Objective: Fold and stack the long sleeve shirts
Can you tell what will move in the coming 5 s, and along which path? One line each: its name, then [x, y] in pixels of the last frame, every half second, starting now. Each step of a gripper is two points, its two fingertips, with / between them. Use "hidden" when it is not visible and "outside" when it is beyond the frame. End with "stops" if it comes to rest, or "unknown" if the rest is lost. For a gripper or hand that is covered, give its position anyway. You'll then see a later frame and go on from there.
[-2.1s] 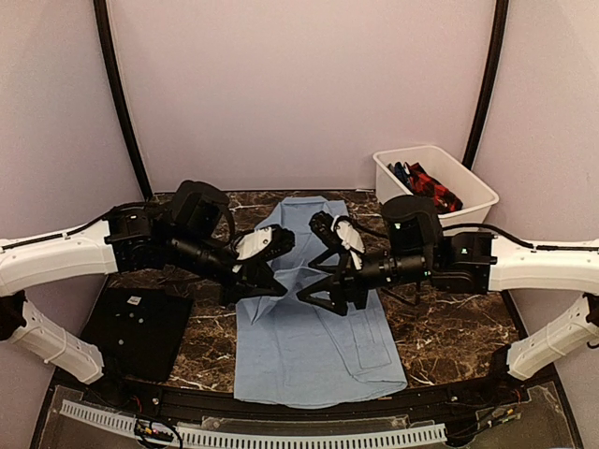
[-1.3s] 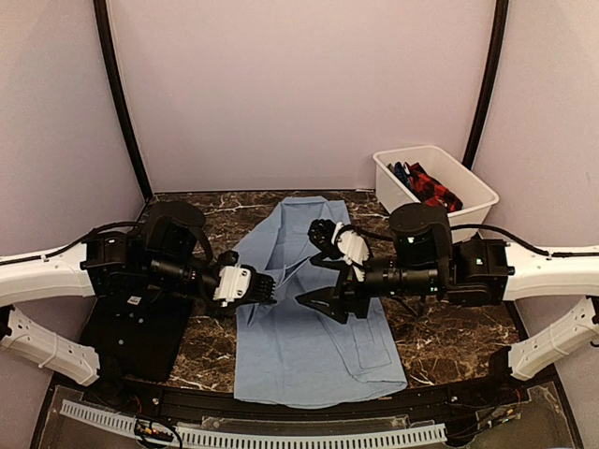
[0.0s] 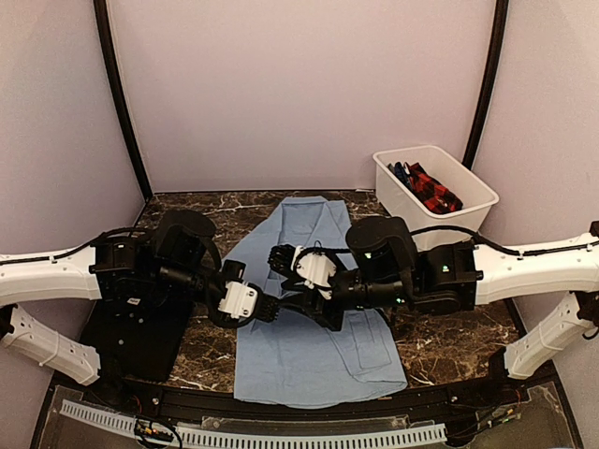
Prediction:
light blue long sleeve shirt: [310, 308] [310, 308] [310, 306] [312, 297] [314, 289] [314, 292] [314, 293] [313, 293] [303, 290] [307, 290] [317, 289]
robot's left gripper: [278, 307]/[277, 309] [279, 281]/[276, 311] [235, 218]/[262, 246] [207, 240]/[238, 245] [213, 311]/[236, 310] [226, 357]/[247, 357] [233, 382]/[248, 381] [239, 385]/[240, 385] [214, 361]/[214, 361] [233, 345]/[233, 345] [269, 362]/[269, 363]
robot's right gripper: [277, 305]/[281, 290] [285, 286]/[285, 285] [304, 198]/[304, 198] [328, 138]/[328, 138] [355, 102]/[356, 102] [363, 119]/[363, 119] [363, 123]/[363, 123] [364, 122]/[364, 122] [364, 122]/[364, 122] [375, 119]/[375, 119] [388, 111]/[388, 111]

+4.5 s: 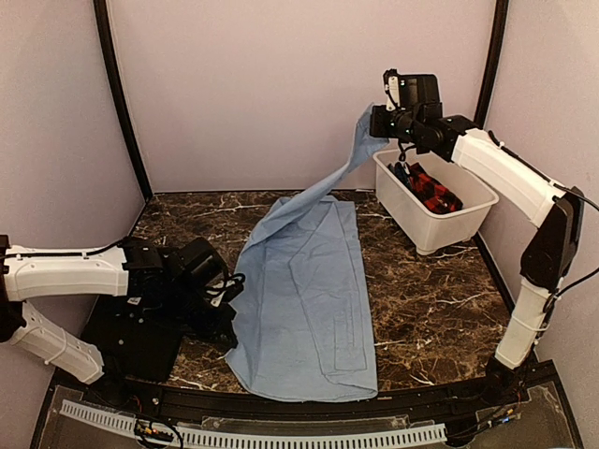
light blue long sleeve shirt: [307, 290] [318, 289] [324, 290] [325, 291] [325, 288] [327, 281] [327, 281] [327, 287] [321, 298] [318, 305] [317, 307]
robot's left gripper: [235, 346]/[236, 346] [270, 363]/[271, 364] [284, 372]/[284, 373] [286, 373]/[294, 375] [281, 302]/[292, 301] [298, 240]/[305, 237] [300, 239]/[306, 237] [302, 245]/[308, 242] [306, 238]/[312, 235] [277, 243]/[283, 239] [252, 239]/[258, 235]
robot's right gripper: [376, 118]/[377, 118] [389, 111]/[389, 111] [398, 110]/[398, 110] [396, 117]/[397, 117] [402, 171]/[403, 171] [404, 131]/[404, 131] [396, 128]/[396, 128] [408, 119]/[408, 119] [367, 169]/[367, 169] [301, 248]/[301, 248] [284, 299]/[285, 298]

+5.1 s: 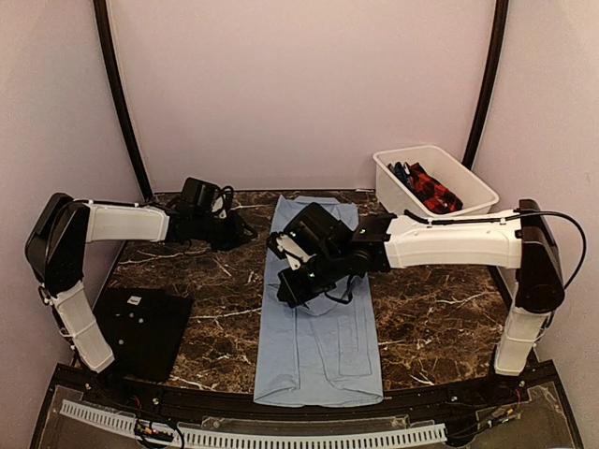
robot's left gripper: [251, 239]/[257, 235] [248, 250]/[254, 246] [248, 251]/[254, 247] [248, 253]/[254, 249] [248, 255]/[254, 251] [250, 257]/[257, 252] [258, 263]/[266, 258] [282, 237]/[289, 233] [284, 223]/[289, 219] [278, 214]/[283, 209] [278, 213]/[284, 207]
robot's right gripper: [279, 299]/[279, 299] [275, 322]/[275, 322] [279, 338]/[279, 338] [278, 350]/[278, 350] [275, 359]/[279, 356] [265, 353]/[284, 341] [289, 263]/[302, 261] [310, 235]/[315, 236] [304, 225]/[309, 226] [302, 234]/[306, 235] [305, 224]/[309, 226]

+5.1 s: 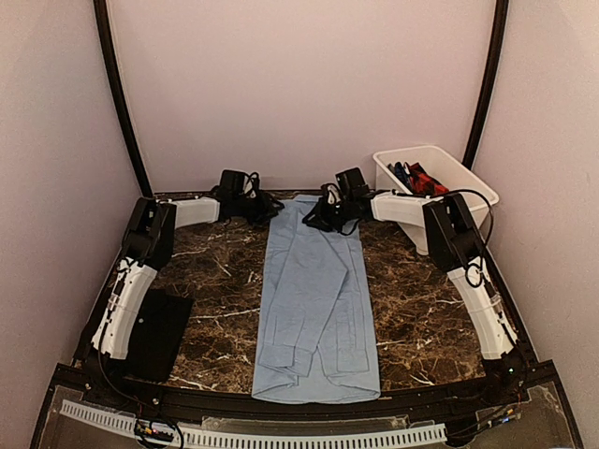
light blue long sleeve shirt: [315, 304] [315, 304] [315, 304] [315, 304] [315, 304] [315, 304] [314, 304] [299, 293] stops
robot's left gripper: [277, 213]/[283, 207] [278, 217]/[283, 210] [290, 253]/[297, 247] [290, 255]/[296, 249] [288, 253]/[295, 248] [287, 252]/[294, 248] [284, 251]/[291, 247] [267, 240]/[275, 237] [270, 233]/[279, 229] [270, 263]/[278, 259] [272, 257]/[281, 253]
robot's right gripper: [305, 222]/[308, 224] [302, 218]/[305, 221] [305, 212]/[309, 215] [313, 222]/[316, 224] [321, 248]/[324, 250] [331, 262]/[334, 264] [334, 269]/[338, 270] [335, 268]/[339, 269] [339, 263]/[344, 264] [356, 286]/[361, 286] [355, 300]/[361, 301]

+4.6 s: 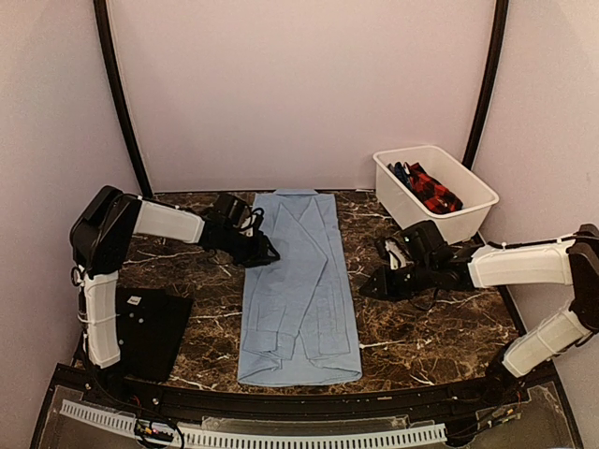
robot's left gripper: [270, 262]/[279, 258] [271, 254]/[281, 250] [249, 302]/[259, 298] [245, 351]/[254, 347] [239, 354]/[248, 350] [233, 352]/[242, 349] [230, 350]/[241, 346] [231, 344]/[242, 339] [234, 351]/[245, 346] [239, 350]/[246, 346] [243, 352]/[247, 350]
robot's right gripper: [360, 292]/[365, 293] [350, 309]/[356, 309] [340, 330]/[347, 330] [338, 343]/[345, 343] [351, 352]/[357, 352] [347, 366]/[354, 366] [353, 371]/[361, 370] [357, 350]/[369, 352] [353, 355]/[365, 357] [350, 353]/[361, 356] [348, 353]/[357, 355]

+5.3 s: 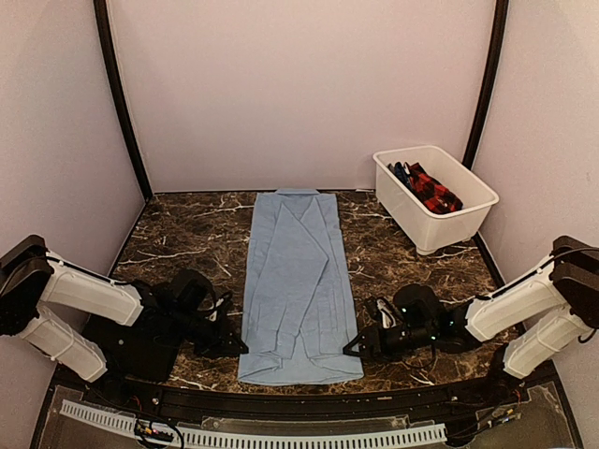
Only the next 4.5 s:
light blue long sleeve shirt: [299, 293] [299, 294] [298, 295] [297, 292] [297, 274] [299, 253] [299, 253] [295, 269] [298, 274] [299, 266]
robot's left gripper: [244, 354]/[247, 352] [246, 356]/[246, 356] [245, 354]/[246, 353] [244, 349]/[244, 349] [249, 309]/[249, 308] [258, 268]/[258, 267] [260, 268]/[260, 268] [250, 302]/[250, 302] [251, 288]/[252, 287] [251, 282]/[251, 281]
robot's right gripper: [345, 351]/[353, 354] [345, 352]/[349, 354] [345, 361]/[345, 361] [339, 346]/[339, 346] [334, 305]/[334, 305] [335, 264]/[335, 264] [331, 266]/[331, 266] [332, 301]/[332, 301] [333, 287]/[333, 287] [336, 277]/[336, 277]

